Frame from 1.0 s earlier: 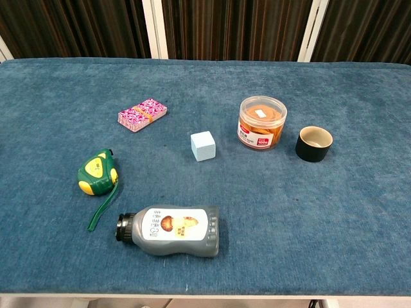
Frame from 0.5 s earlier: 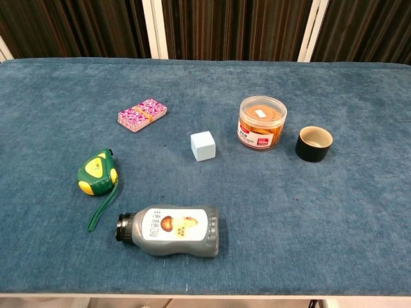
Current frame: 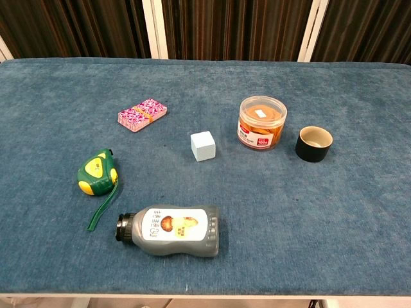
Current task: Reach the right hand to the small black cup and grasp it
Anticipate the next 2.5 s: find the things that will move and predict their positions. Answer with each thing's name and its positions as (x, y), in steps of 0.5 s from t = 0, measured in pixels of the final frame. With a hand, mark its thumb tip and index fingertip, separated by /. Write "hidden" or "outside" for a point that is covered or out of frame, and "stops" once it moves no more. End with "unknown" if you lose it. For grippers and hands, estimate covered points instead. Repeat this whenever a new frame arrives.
small black cup: (314, 144) (314, 144) (314, 144) (314, 144) (316, 145) (317, 133)
right robot hand: outside (402, 157)/(379, 105) (347, 155)/(325, 114) (324, 162)/(304, 125) (321, 162)/(308, 128) (320, 151)/(311, 117)

